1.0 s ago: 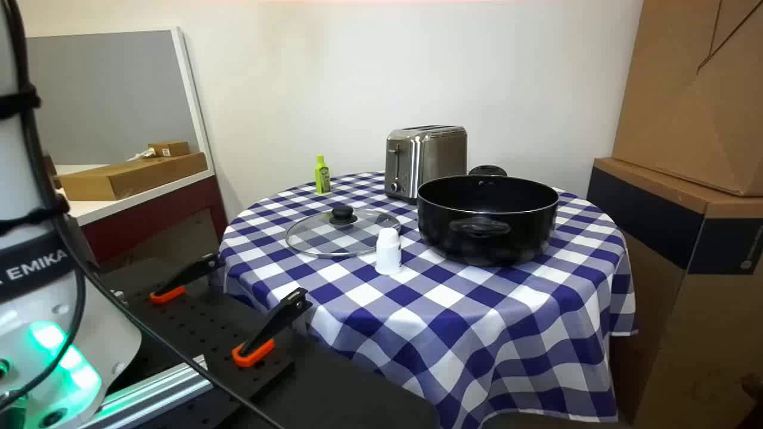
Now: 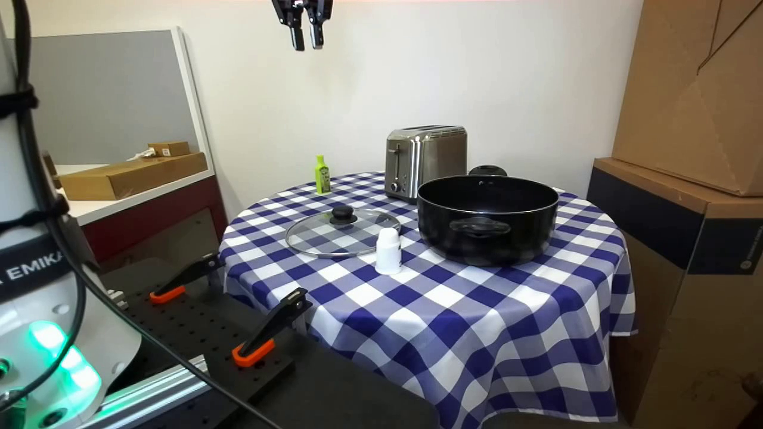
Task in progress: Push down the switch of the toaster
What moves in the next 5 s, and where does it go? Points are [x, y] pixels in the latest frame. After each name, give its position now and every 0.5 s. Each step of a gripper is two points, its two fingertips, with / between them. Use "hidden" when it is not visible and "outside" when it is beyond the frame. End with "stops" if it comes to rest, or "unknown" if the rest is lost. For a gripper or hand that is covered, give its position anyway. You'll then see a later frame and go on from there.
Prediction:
toaster lever switch: [393, 150] [393, 150] [393, 150] [393, 150] [393, 152] [393, 161] [392, 169] [392, 176] stops
gripper: [320, 49]/[303, 51] [357, 83]/[356, 83] [378, 111]/[378, 111] [390, 126]/[389, 126] [394, 137]/[394, 138] [393, 150]/[393, 150] [392, 163]/[392, 163] [389, 174]/[389, 174] [389, 174]/[389, 174] [361, 160]/[361, 160] [327, 137]/[327, 137]

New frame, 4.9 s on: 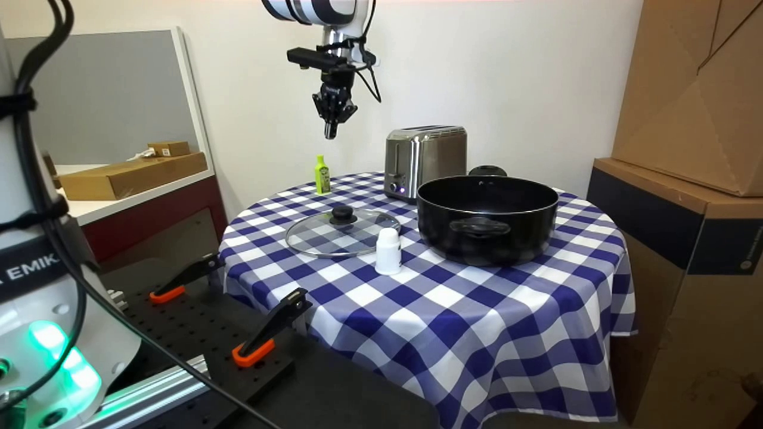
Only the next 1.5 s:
gripper: [331, 140]/[331, 140] [310, 121]/[309, 121] [301, 91]/[288, 90] [324, 53]/[292, 61]

